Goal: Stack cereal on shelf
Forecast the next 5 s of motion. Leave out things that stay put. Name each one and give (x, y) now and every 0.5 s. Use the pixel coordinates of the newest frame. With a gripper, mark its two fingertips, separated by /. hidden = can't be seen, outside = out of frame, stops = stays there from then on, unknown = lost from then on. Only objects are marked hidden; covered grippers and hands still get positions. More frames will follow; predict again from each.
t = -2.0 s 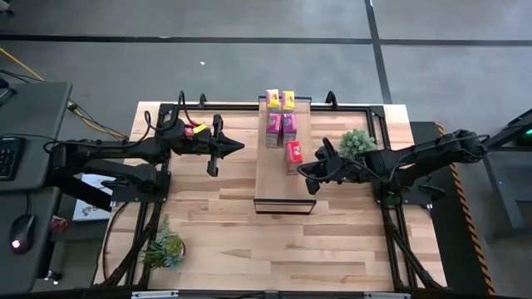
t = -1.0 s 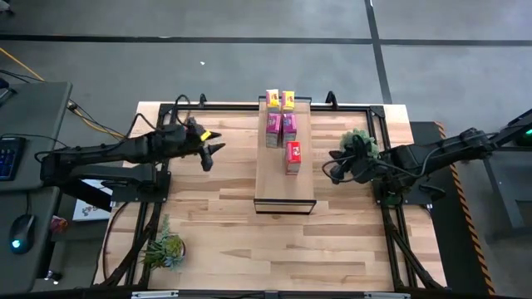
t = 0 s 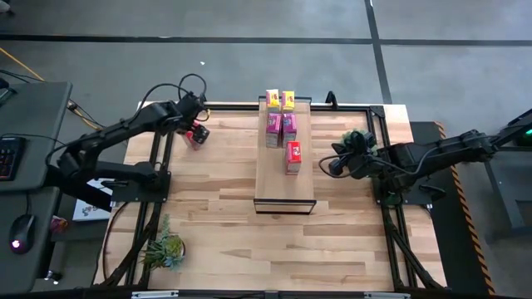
red cereal box: (193, 137) (193, 137) (193, 137) (206, 144) (235, 159) (262, 158) (271, 153) stops
robot's left gripper: (185, 122)/(199, 130) (186, 127)/(199, 134) (187, 132)/(197, 138) (189, 135)/(194, 138) (217, 147)/(219, 152) (255, 156)/(257, 163) (263, 150)/(264, 158) (265, 142)/(266, 154) (258, 139)/(260, 153) (252, 123)/(255, 130) (244, 130)/(244, 130)
robot's right gripper: (331, 146)/(331, 146) (327, 150)/(327, 150) (326, 150)/(326, 150) (326, 150)/(326, 150) (326, 151)/(326, 151) stops

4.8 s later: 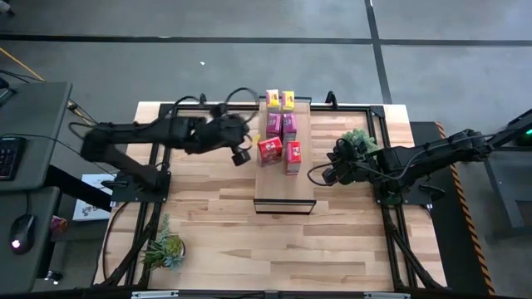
robot's left gripper: (249, 128)/(249, 128) (253, 138)/(253, 138) (260, 148)/(260, 148) (262, 160)/(262, 160) (264, 166)/(264, 166) (265, 168)/(265, 168) (246, 149)/(246, 149) (227, 161)/(227, 161) (214, 167)/(214, 167) (209, 169)/(209, 169) (210, 169)/(210, 169)
robot's right gripper: (326, 155)/(326, 155) (326, 155)/(326, 155) (326, 155)/(326, 155) (325, 155)/(325, 155) (325, 155)/(325, 155) (325, 155)/(325, 155) (325, 159)/(325, 159) (324, 162)/(324, 162) (324, 165)/(324, 165) (325, 174)/(325, 174) (319, 179)/(319, 179)

